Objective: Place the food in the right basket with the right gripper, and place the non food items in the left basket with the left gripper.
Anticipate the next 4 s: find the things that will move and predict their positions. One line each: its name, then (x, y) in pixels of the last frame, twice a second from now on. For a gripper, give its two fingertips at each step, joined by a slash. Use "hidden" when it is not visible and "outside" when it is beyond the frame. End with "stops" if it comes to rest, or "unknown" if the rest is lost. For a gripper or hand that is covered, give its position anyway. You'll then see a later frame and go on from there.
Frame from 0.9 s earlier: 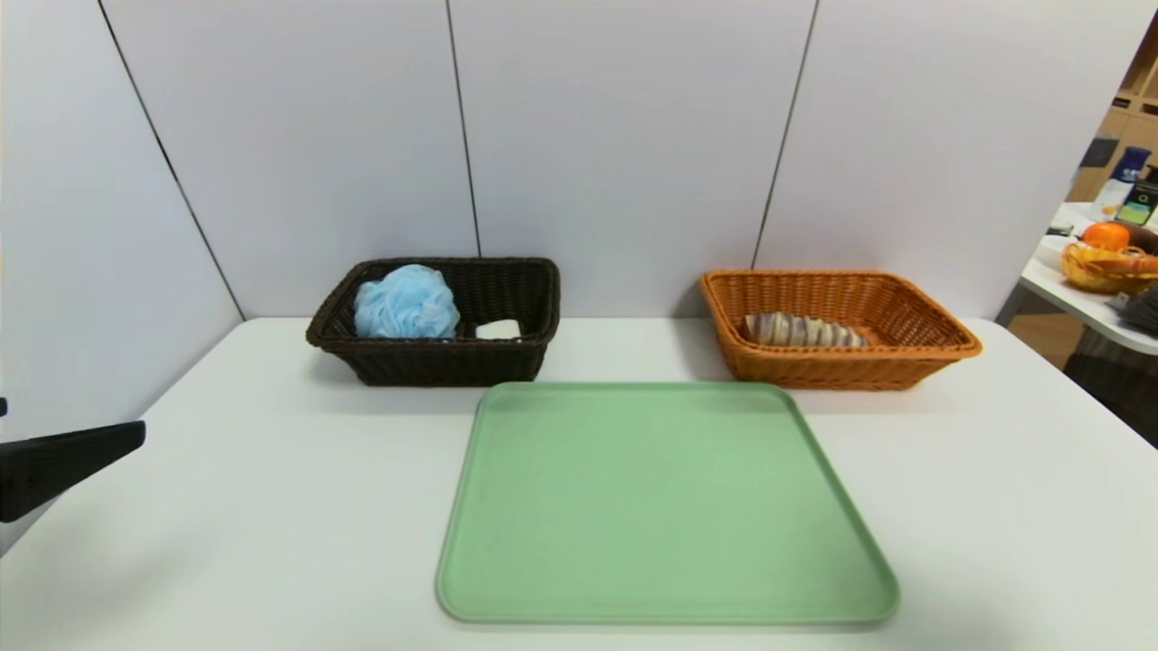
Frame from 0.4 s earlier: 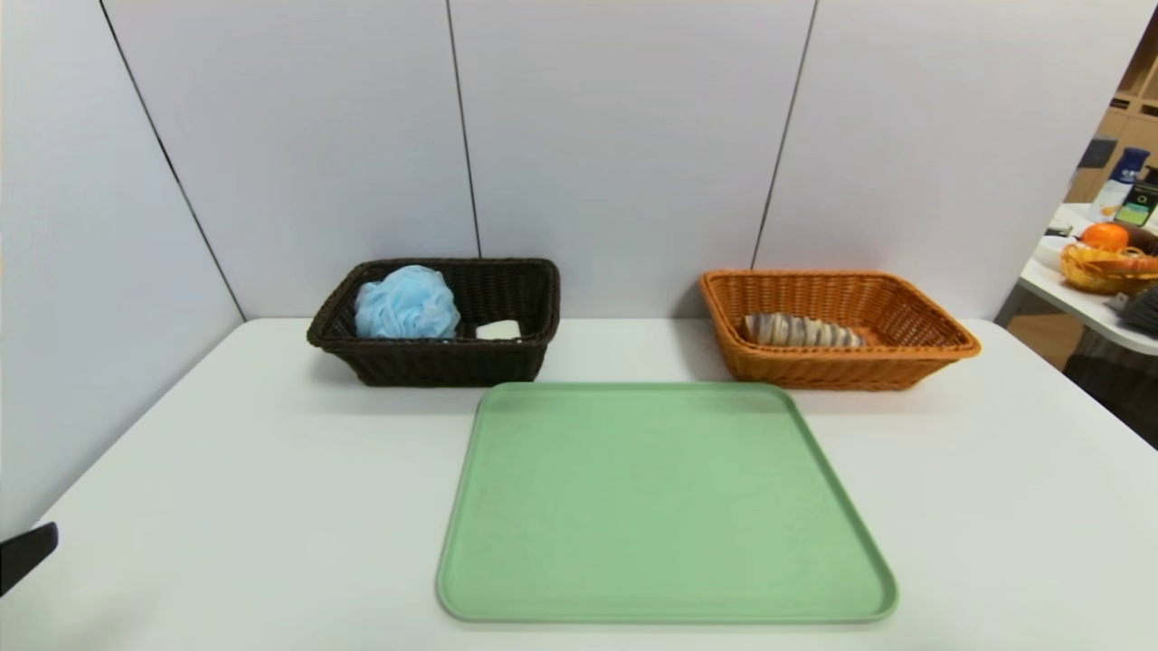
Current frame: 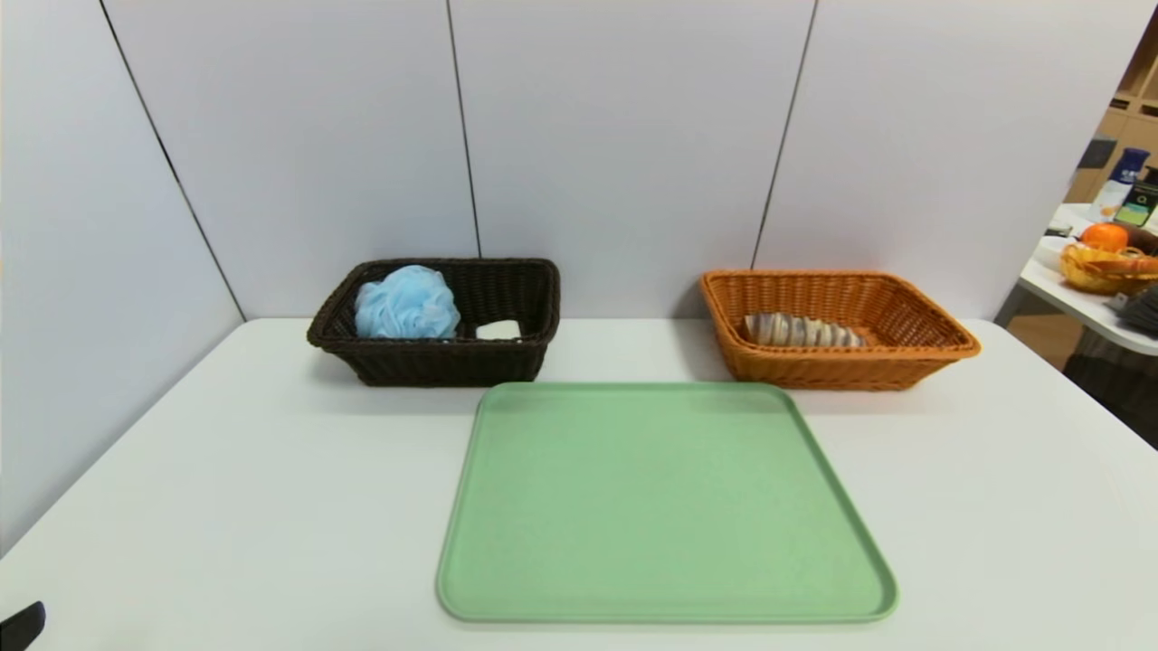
robot's left gripper: outside/(18, 624) outside outside outside outside stops

